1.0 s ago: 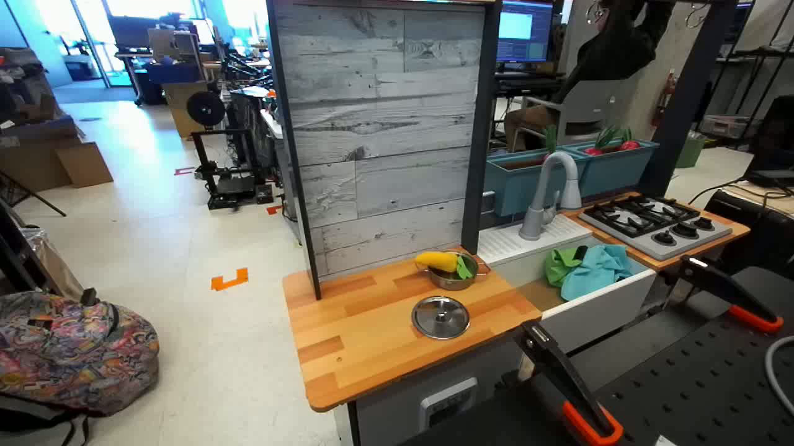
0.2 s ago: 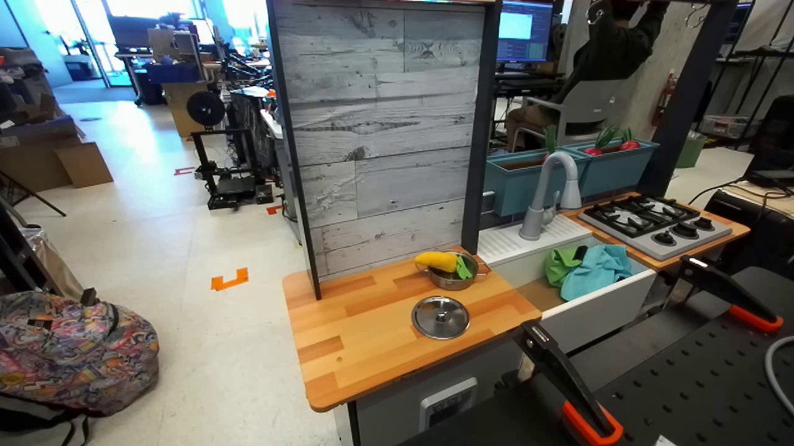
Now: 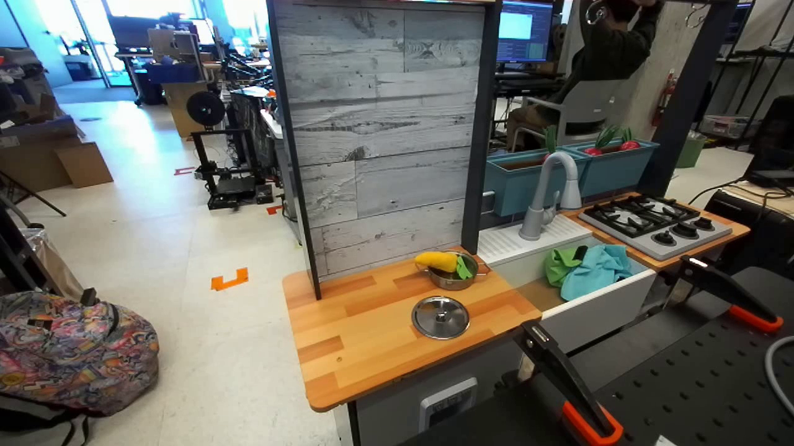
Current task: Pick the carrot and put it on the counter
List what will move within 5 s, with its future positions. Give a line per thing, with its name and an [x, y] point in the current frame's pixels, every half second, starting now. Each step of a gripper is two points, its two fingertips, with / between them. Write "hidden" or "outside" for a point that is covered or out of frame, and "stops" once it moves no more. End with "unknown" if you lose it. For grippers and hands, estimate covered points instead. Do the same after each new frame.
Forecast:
gripper: outside outside [735, 73]/[658, 42] [705, 123]/[628, 96] [701, 133]/[623, 106] [634, 186]/[562, 159] [571, 216]/[516, 189] [530, 234]/[488, 208] [497, 255]/[461, 229] [472, 263]/[442, 236] [455, 266]/[437, 249]

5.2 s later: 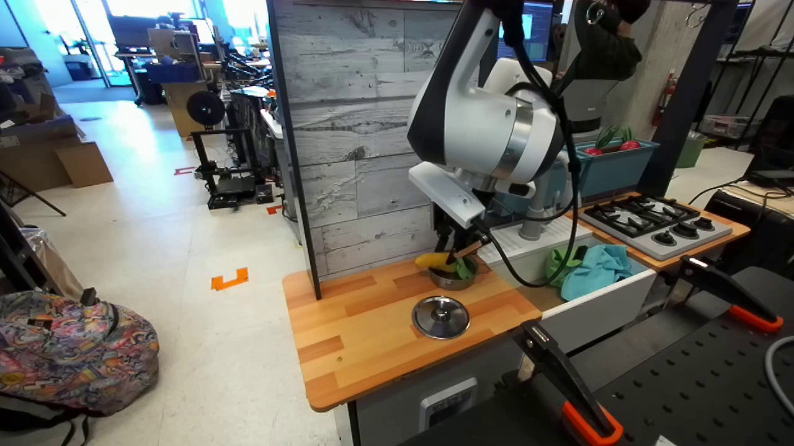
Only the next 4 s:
yellow toy carrot: [442, 263] [438, 264] [414, 262] [385, 261] [379, 300] [378, 318] stops
small steel pot: [453, 271] [449, 272] [436, 272] stops
gripper: [450, 263]/[439, 253] [442, 257]/[442, 257] [415, 253]/[414, 252] [385, 251]/[385, 251] [378, 287]/[377, 287] [394, 329]/[385, 324] [405, 326]/[368, 308] [369, 314]/[315, 290] [364, 305]/[305, 280]

